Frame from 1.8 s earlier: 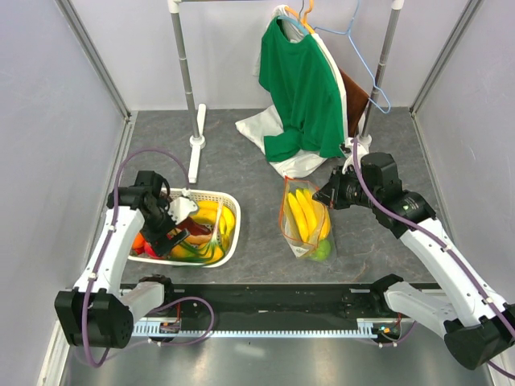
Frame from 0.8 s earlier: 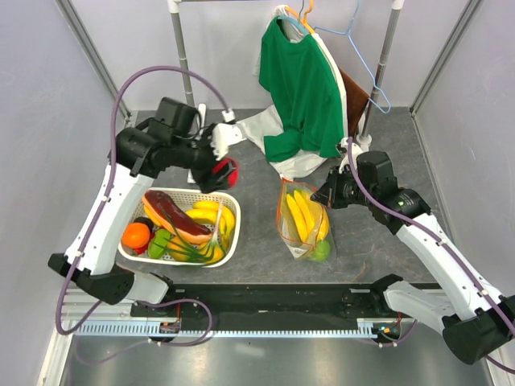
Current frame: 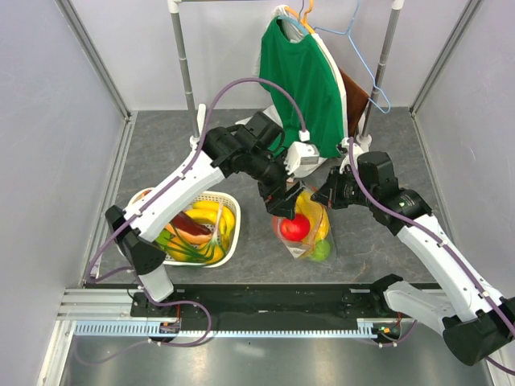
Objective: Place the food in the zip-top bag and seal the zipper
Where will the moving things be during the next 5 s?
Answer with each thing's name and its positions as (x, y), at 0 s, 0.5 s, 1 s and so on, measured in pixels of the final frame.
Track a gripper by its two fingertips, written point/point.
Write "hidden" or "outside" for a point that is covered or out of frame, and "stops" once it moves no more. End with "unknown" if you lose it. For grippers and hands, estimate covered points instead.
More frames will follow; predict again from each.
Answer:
orange: hidden (135, 235) (135, 235) (138, 233) (144, 232) (151, 229) (152, 222) (159, 196) (260, 172) (297, 198) (294, 226)
robot's left gripper: (286, 193)/(294, 217) (168, 183)/(190, 199) (118, 221)/(140, 239) (121, 231)/(136, 252) (128, 233)/(140, 253) (133, 231)/(146, 251) (139, 228)/(150, 245) (135, 184)/(149, 206) (256, 164)/(260, 191) (293, 193)/(297, 215) (272, 177)/(281, 200)

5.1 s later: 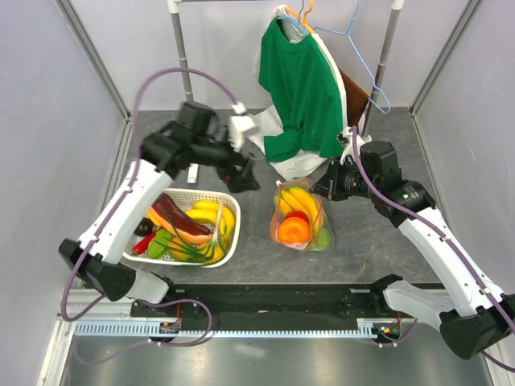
dark purple round fruit: (143, 226) (143, 226) hidden hidden hidden hidden hidden hidden hidden hidden (311, 210)
robot's left gripper: (248, 165)/(260, 186) (140, 203)/(158, 215) (133, 224)/(142, 243) (139, 217)/(141, 238) (142, 218)/(140, 239) (142, 219)/(140, 239) (135, 204)/(133, 223) (219, 156)/(217, 179) (294, 186)/(290, 207) (291, 187)/(290, 216) (176, 172)/(191, 191)

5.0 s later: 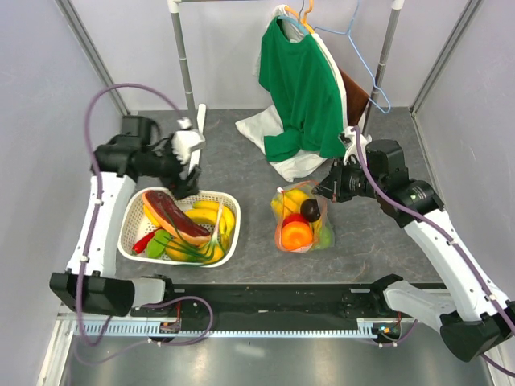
red chili pepper: (147, 240) (147, 240) (147, 240) (147, 239) (147, 237) (147, 235) (147, 234) (151, 223) (158, 223) (161, 213) (154, 195)
white plastic basket: (179, 228) (179, 228) (179, 228) (179, 228) (179, 227) (179, 226) (179, 225) (183, 220) (188, 221) stops
slab of red meat: (177, 217) (177, 217) (177, 217) (177, 217) (177, 217) (177, 216) (177, 215) (180, 210) (188, 212) stops
robot's left gripper: (186, 170)/(200, 191) (126, 223)/(146, 230) (130, 245)/(148, 253) (138, 245)/(153, 256) (134, 226)/(144, 234) (135, 240)/(146, 247) (137, 244)/(144, 250) (129, 221)/(135, 225) (137, 223)/(143, 228) (154, 225)/(160, 227) (142, 207)/(149, 210)

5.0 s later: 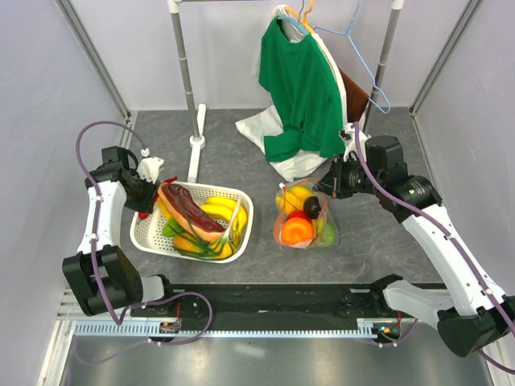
clear zip-top bag with orange zipper: (305, 216) (305, 216) (301, 224) (297, 236) (296, 240) (298, 243) (298, 238) (299, 238) (299, 236) (303, 228) (303, 228)
red apple: (299, 223) (299, 223) (295, 230) (292, 242) (291, 242) hidden (289, 244) (287, 243) (287, 243) (293, 241) hidden
orange: (297, 232) (297, 233) (296, 242) (298, 254) (295, 253) (284, 247) (294, 257) (291, 256) (293, 253) (313, 229) (315, 228)
dark purple round fruit: (312, 207) (312, 208) (308, 214) (301, 223) hidden hidden (300, 227) (301, 231) (301, 230) hidden hidden
red chili pepper: (154, 196) (152, 152) (243, 185) (305, 230) (312, 229) (299, 235) (296, 239) (293, 239) (292, 238) (283, 235) hidden
yellow banana bunch: (300, 209) (300, 210) (294, 219) (288, 230) (290, 235) (302, 241) (292, 228) (293, 228) (292, 228) (285, 236) (285, 231)
green lime: (324, 235) (325, 235) (322, 238) (319, 246) (315, 250) (319, 257) (315, 244) (320, 251) (319, 246) hidden hidden
robot's left gripper: (145, 208)/(151, 211) (121, 174)/(129, 177) (257, 181)/(256, 192) (306, 226)/(301, 237) (305, 223)/(300, 232) (292, 215)/(279, 240) (278, 227)/(261, 250) (283, 259)/(269, 271) (276, 260)/(274, 261) (308, 216)/(308, 216) (291, 234)/(291, 234)
robot's right gripper: (315, 187)/(315, 187) (314, 188)/(314, 188) (310, 193)/(310, 193) (302, 206)/(302, 206) (300, 208)/(300, 208) (299, 209)/(299, 209) (299, 210)/(299, 210) (299, 211)/(299, 211) (299, 212)/(299, 212) (300, 197)/(300, 197) (299, 214)/(299, 214)

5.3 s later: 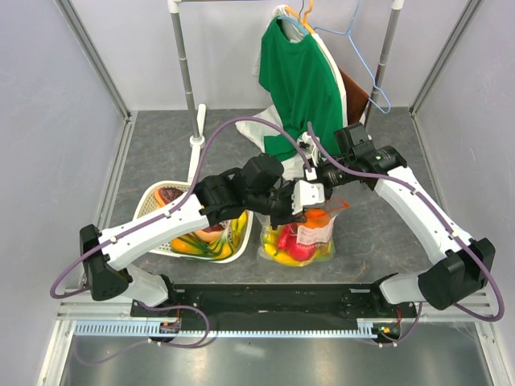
clear zip-top bag with orange zipper: (300, 233) (299, 237) (299, 239) (298, 238) (297, 234) (295, 231) (294, 232) (293, 232) stops
red apple: (301, 249) (296, 253) (294, 255) (293, 254) (293, 250) (293, 246) (293, 247) (292, 246) (291, 246) (289, 246) (287, 245)
orange: (315, 220) (313, 229) (312, 233) (312, 232) (310, 226) (308, 221) stops
red chili pepper: (286, 234) (284, 235) (284, 235) (284, 234) (283, 230) (282, 227) (281, 228) stops
green lime: (322, 251) (318, 259) (316, 261) (316, 261) (315, 258) (315, 254) (314, 255) (313, 254) (312, 253) (310, 253) (308, 252)
robot's left gripper: (306, 220)/(306, 220) (279, 206)/(284, 221) (247, 201)/(253, 216) (260, 208)/(262, 221) (263, 216)/(263, 216) (259, 214)/(259, 214) (259, 214)/(259, 214) (259, 214)/(259, 214) (259, 213)/(259, 213) (258, 214)/(258, 214) (255, 211)/(255, 211)
robot's right gripper: (295, 203)/(295, 203) (297, 213)/(297, 213) (297, 212)/(297, 212) (296, 209)/(296, 209) (295, 207)/(296, 205) (288, 189)/(294, 170) (270, 199)/(272, 177) (257, 205)/(256, 189) (253, 206)/(253, 200) (255, 204)/(255, 204) (266, 203)/(266, 203)

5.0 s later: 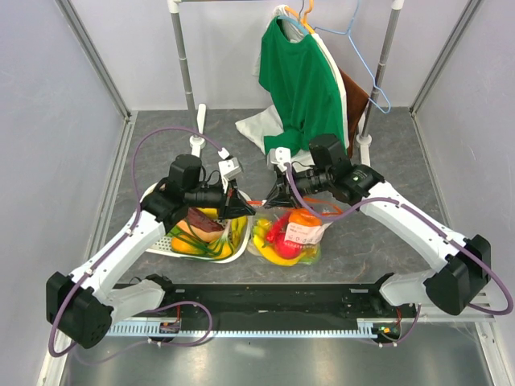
clear zip-top bag with orange zipper: (290, 232) (286, 229) (283, 227) (280, 225) (281, 224) (283, 221) (283, 227) (284, 228) (310, 215) (328, 200) (328, 191)
red apple: (287, 245) (284, 243) (281, 240) (278, 237) (284, 234) (293, 229) (293, 234) (293, 236) (308, 218) (324, 203) (333, 199)
orange: (305, 221) (303, 220) (300, 218) (298, 216) (301, 213) (306, 208) (307, 213) (308, 217) (323, 220) (328, 210) (323, 193)
red chili pepper: (278, 227) (275, 224) (272, 221) (270, 219) (275, 217) (282, 216) (283, 222) (284, 224) (308, 205) (330, 191) (340, 187)
yellow banana bunch: (276, 244) (272, 242) (268, 239) (264, 237) (269, 234) (276, 230) (276, 236) (277, 237) (305, 208) (332, 186) (344, 183)
green lime: (308, 253) (305, 251) (302, 249) (299, 248) hidden hidden hidden hidden hidden (314, 225) (311, 216)
robot's left gripper: (255, 211)/(255, 211) (248, 202)/(248, 202) (245, 198)/(245, 198) (244, 196)/(244, 196) (252, 196)/(252, 196) (270, 204)/(270, 204) (273, 212)/(273, 212) (276, 214)/(276, 214) (272, 182)/(274, 202) (266, 172)/(270, 193) (263, 174)/(268, 194)
robot's right gripper: (265, 203)/(265, 203) (288, 202)/(288, 202) (312, 211)/(312, 211) (332, 218)/(332, 218) (332, 217)/(334, 195) (305, 209)/(307, 186) (304, 211)/(305, 190) (300, 206)/(300, 204) (319, 206)/(319, 206) (336, 190)/(336, 190) (342, 168)/(342, 168)

